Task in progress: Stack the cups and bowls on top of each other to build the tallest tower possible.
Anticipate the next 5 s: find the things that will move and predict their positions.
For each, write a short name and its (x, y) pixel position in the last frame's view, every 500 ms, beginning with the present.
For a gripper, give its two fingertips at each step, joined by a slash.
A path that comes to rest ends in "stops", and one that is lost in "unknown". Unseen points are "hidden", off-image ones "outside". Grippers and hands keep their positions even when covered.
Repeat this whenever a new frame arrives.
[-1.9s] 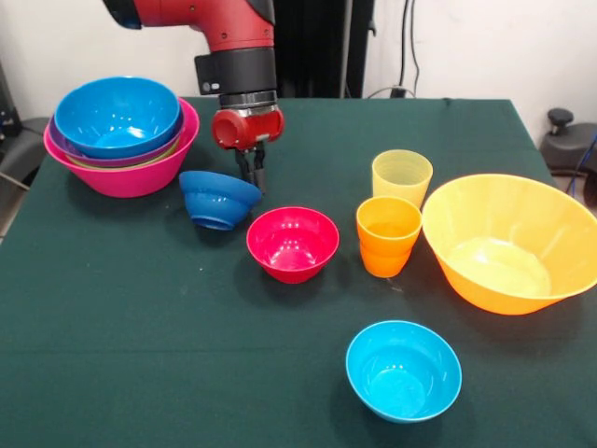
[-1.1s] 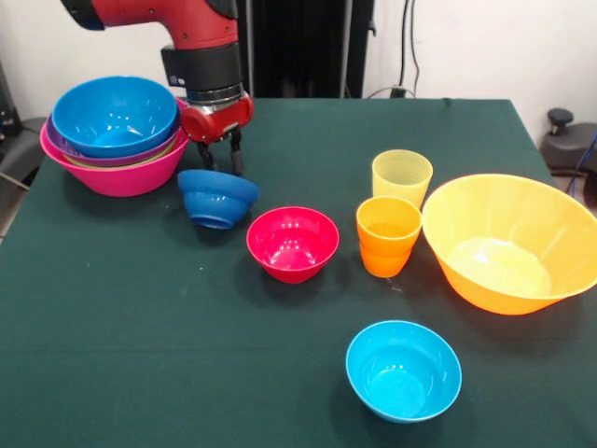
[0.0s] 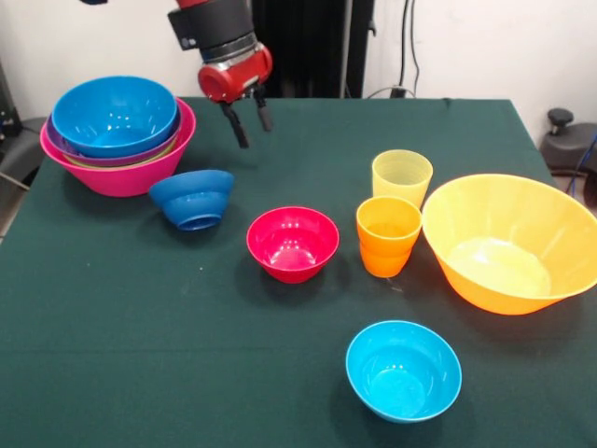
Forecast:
gripper: (266, 142)/(250, 154) (285, 113)/(270, 126) (297, 113)/(289, 124) (344, 138)/(341, 150) (362, 143)/(364, 158) (312, 118)/(311, 134) (282, 118)/(283, 132) (263, 132)/(263, 145) (219, 157)/(216, 172) (219, 178)/(219, 193) (245, 194)/(247, 210)

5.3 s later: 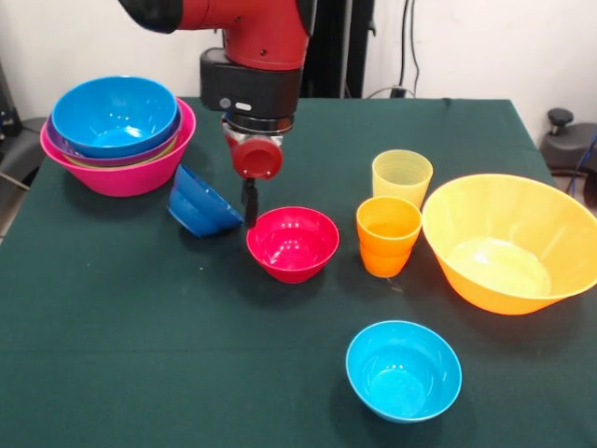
gripper: (249, 204)/(252, 220) (231, 207)/(235, 224) (217, 213)/(223, 229) (230, 216)/(238, 232) (241, 225)/(242, 226) (229, 228)/(229, 228) (220, 221)/(226, 236) (227, 222)/(234, 237) (224, 229)/(231, 244) (219, 242)/(230, 256) (197, 266)/(212, 282)

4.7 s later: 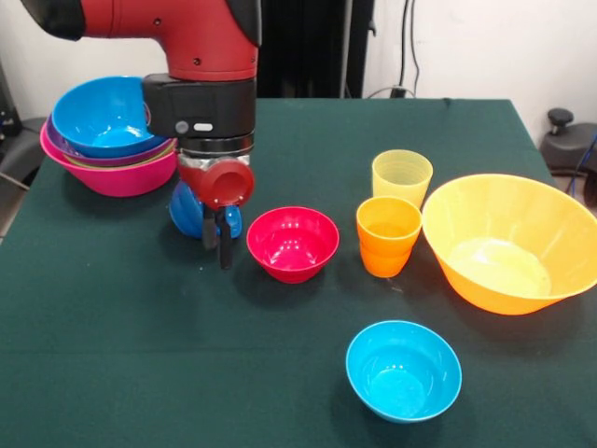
gripper: (213, 246)/(225, 261) (198, 269)/(214, 285) (188, 240)/(205, 263) (128, 202)/(140, 229) (132, 175)/(136, 203) (152, 117)/(144, 145) (142, 107)/(128, 131) (149, 123)/(130, 142) (235, 93)/(220, 111) (285, 77)/(276, 93) (295, 113)/(293, 126)

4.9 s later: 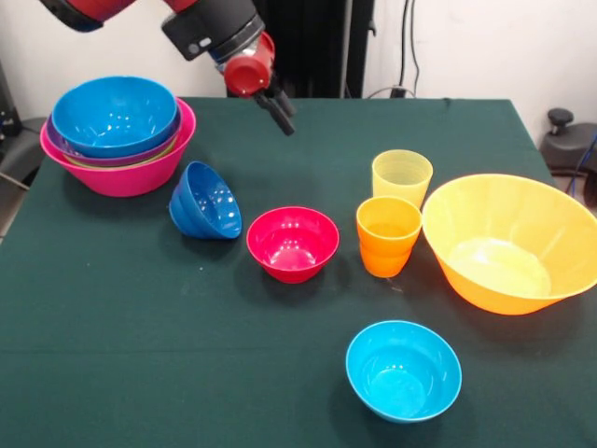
small dark blue bowl: (204, 203) (204, 203) (204, 203) (204, 203) (202, 216) (198, 231) (195, 229) (195, 234) (189, 233) (185, 232) (186, 238)
gripper: (294, 115)/(293, 128) (272, 137)/(273, 148) (248, 151)/(255, 158) (217, 157)/(226, 162) (201, 168)/(213, 167) (220, 184)/(237, 177) (237, 204)/(259, 197) (233, 231)/(257, 225) (214, 231)/(237, 226) (206, 229)/(227, 225) (173, 190)/(187, 186)

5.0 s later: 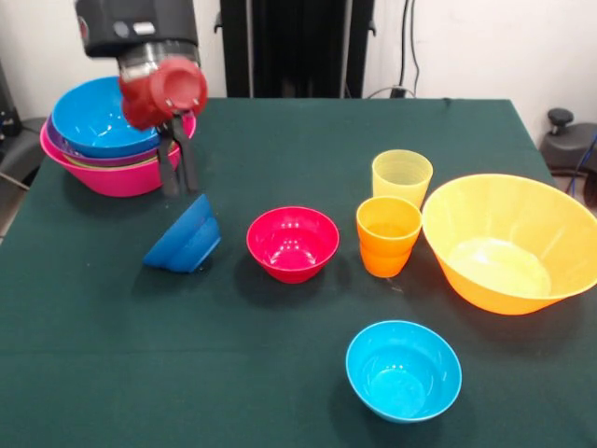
gripper: (171, 187)/(185, 183) (162, 156)/(179, 150) (163, 167)/(182, 161) (174, 200)/(187, 196) (170, 222)/(179, 220) (175, 230)/(185, 227) (198, 232)/(205, 233) (223, 240)/(229, 245) (205, 228)/(213, 232) (162, 176)/(170, 173) (152, 176)/(168, 173)

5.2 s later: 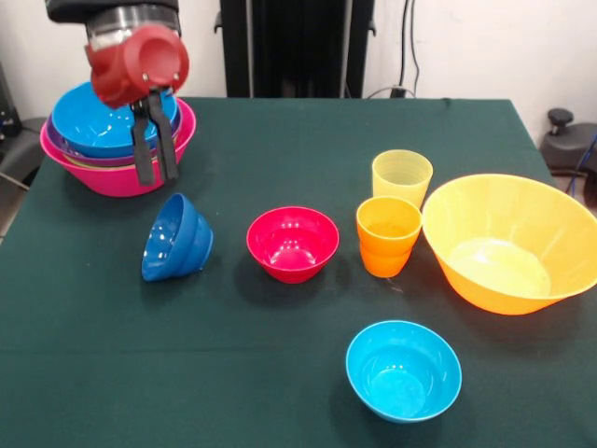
small dark blue bowl: (176, 240) (176, 240) (176, 240) (179, 239) (189, 240) (210, 244) (233, 257) (275, 311) (294, 387) (270, 400) (265, 400)
small red bowl: (293, 244) (293, 244) (293, 244) (293, 244) (295, 244) (303, 246) (323, 248) (325, 250) (308, 253) stops
orange cup: (388, 235) (388, 235) (388, 235) (388, 235) (388, 235) (388, 235) (393, 232) (399, 227) stops
gripper: (153, 184)/(170, 181) (153, 206)/(165, 207) (164, 218)/(175, 219) (191, 223)/(196, 233) (211, 250)/(214, 262) (228, 279)/(231, 289) (250, 282)/(258, 292) (287, 247)/(295, 254) (261, 201)/(277, 214) (218, 148)/(229, 164) (127, 150)/(120, 159)

